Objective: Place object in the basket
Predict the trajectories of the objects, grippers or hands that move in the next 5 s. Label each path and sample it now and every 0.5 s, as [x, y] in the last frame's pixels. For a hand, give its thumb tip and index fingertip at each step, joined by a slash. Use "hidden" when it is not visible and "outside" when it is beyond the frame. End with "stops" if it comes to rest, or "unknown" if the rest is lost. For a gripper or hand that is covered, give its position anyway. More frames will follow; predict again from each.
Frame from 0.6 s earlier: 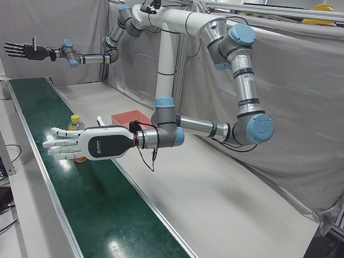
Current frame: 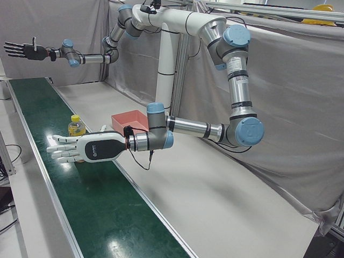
orange drink bottle with yellow cap: [78, 140] [77, 139] [76, 139] [77, 137] [85, 124] [101, 114] [117, 110] [130, 107] [129, 105] [131, 108] [136, 116]
right robot hand: [104, 126]/[53, 137] [93, 124]/[55, 132] [81, 121]/[57, 127] [76, 119]/[61, 123] [85, 109]/[73, 111] [100, 101]/[89, 103] [116, 99]/[106, 101] [130, 96]/[119, 99] [131, 95]/[114, 99] [133, 93]/[111, 99] [136, 92]/[109, 99]

